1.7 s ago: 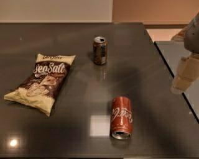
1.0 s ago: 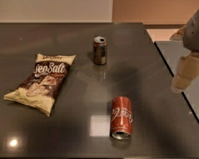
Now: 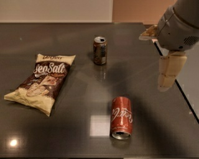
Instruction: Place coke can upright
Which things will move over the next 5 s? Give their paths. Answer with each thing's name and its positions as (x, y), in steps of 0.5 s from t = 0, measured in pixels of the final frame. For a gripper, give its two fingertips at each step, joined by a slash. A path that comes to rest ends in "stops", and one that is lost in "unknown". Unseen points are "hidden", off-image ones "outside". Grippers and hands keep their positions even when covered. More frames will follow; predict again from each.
red coke can: (122, 118) (122, 118) (122, 118) (122, 118) (122, 118) (122, 118) (122, 118) (122, 118) (122, 118) (121, 116) (119, 111)
robot gripper: (140, 39)/(162, 91) (118, 45)/(156, 93) (107, 57)/(154, 99) (100, 71)/(156, 106) (94, 86)/(158, 113) (89, 96)/(153, 119) (88, 104)/(151, 124) (89, 111)/(149, 127) (94, 117)/(147, 128) (105, 120)/(135, 126) (105, 114)/(132, 121)

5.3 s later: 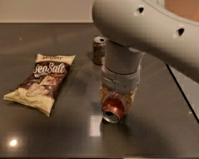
red coke can: (115, 102) (109, 84) (106, 66) (109, 66) (113, 66) (116, 68) (118, 72) (119, 73) (120, 75) (121, 77) (121, 79)
robot gripper: (101, 103)/(127, 113) (96, 81)/(117, 95) (94, 60)/(109, 78) (99, 59)/(110, 76) (104, 57)/(112, 75) (110, 57)/(114, 75) (114, 60)/(118, 80) (116, 61)/(119, 81) (118, 63)/(120, 82) (120, 65)/(121, 85) (120, 68)/(121, 87)

